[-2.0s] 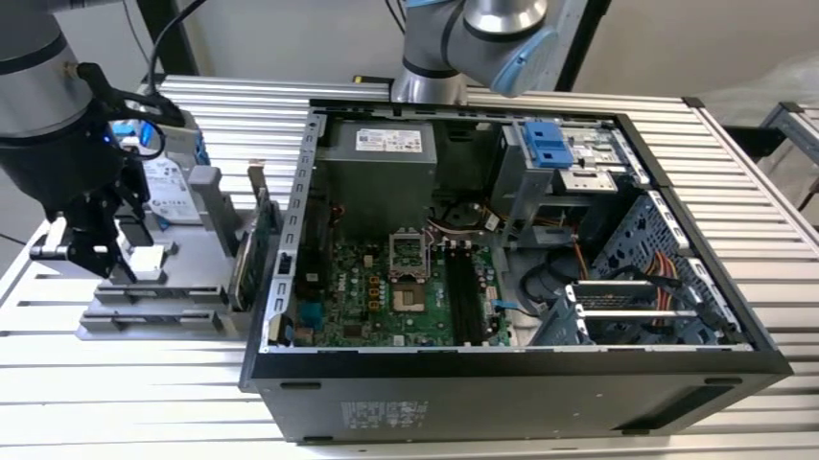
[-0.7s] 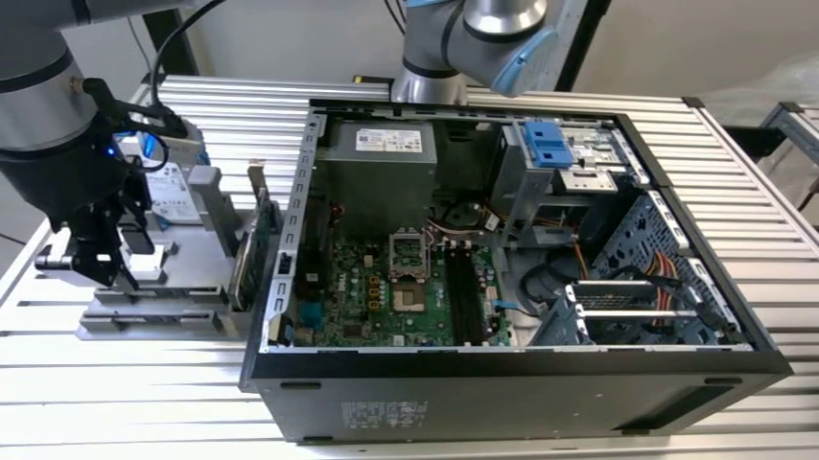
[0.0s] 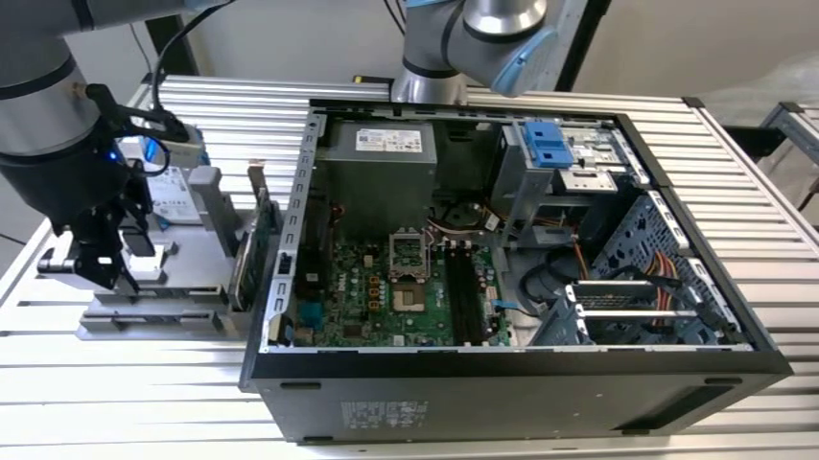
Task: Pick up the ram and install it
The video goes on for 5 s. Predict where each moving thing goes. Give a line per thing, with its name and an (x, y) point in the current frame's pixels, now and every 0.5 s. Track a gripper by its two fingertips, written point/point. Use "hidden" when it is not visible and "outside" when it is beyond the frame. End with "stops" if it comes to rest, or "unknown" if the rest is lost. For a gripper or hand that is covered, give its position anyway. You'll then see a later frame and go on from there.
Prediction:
gripper: (147, 233)/(116, 301) (147, 236)/(116, 304) (148, 239)/(117, 307) (149, 242)/(119, 310) (149, 243)/(119, 311) (149, 245)/(119, 313) (149, 248)/(119, 316) (150, 250)/(120, 319) (151, 253)/(122, 321) stops

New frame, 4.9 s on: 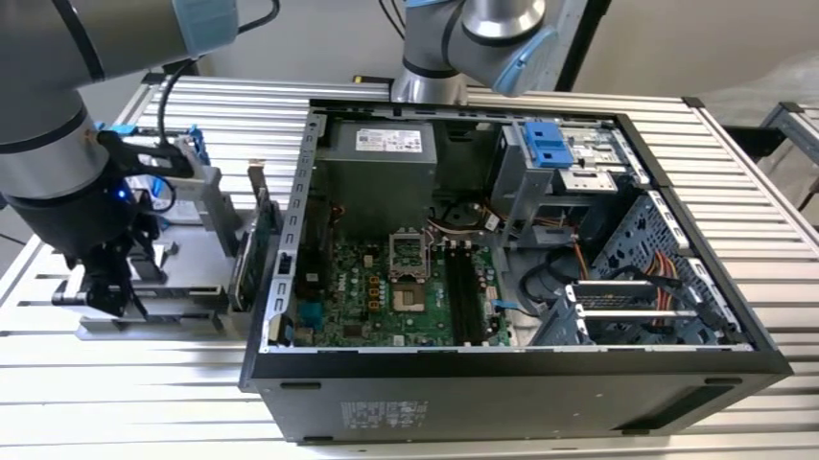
gripper: (153, 258)/(124, 326) (154, 261)/(126, 329) (155, 263)/(127, 331) (157, 266)/(130, 334) (159, 269)/(132, 336) (161, 272)/(134, 339) (162, 274)/(136, 341) (163, 276)/(137, 343) (163, 279)/(137, 346) stops

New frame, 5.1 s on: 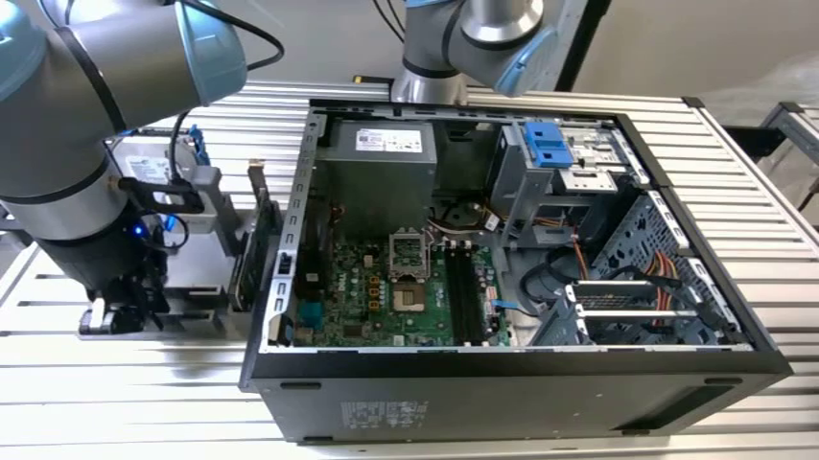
gripper: (163, 282)/(137, 350) (163, 283)/(137, 350) (162, 286)/(139, 347) (155, 321)/(155, 321) stops

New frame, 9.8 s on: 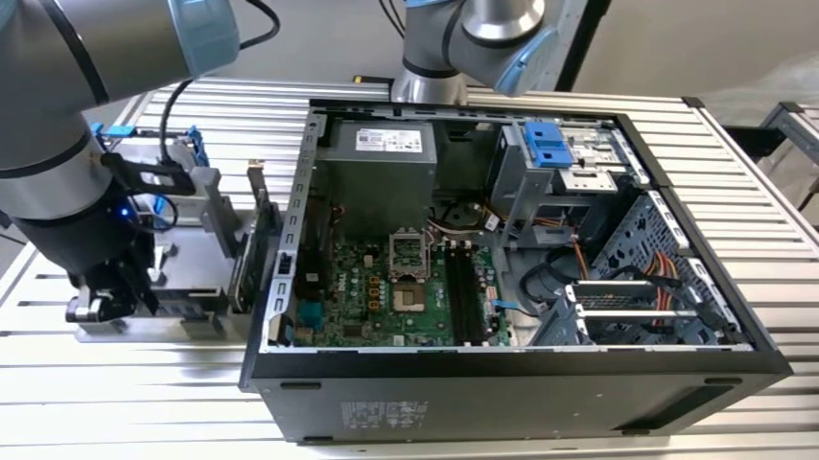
RAM stick: (141, 309) (139, 308) (138, 306) (136, 304) (134, 303) (134, 302) (133, 301) (132, 300) stops
gripper: (146, 310)/(146, 310) (144, 308)/(144, 308) (143, 307)/(143, 307) (142, 305)/(142, 305) (141, 303)/(141, 303) (140, 302)/(140, 302) (139, 301)/(139, 301) (138, 300)/(138, 300) stops

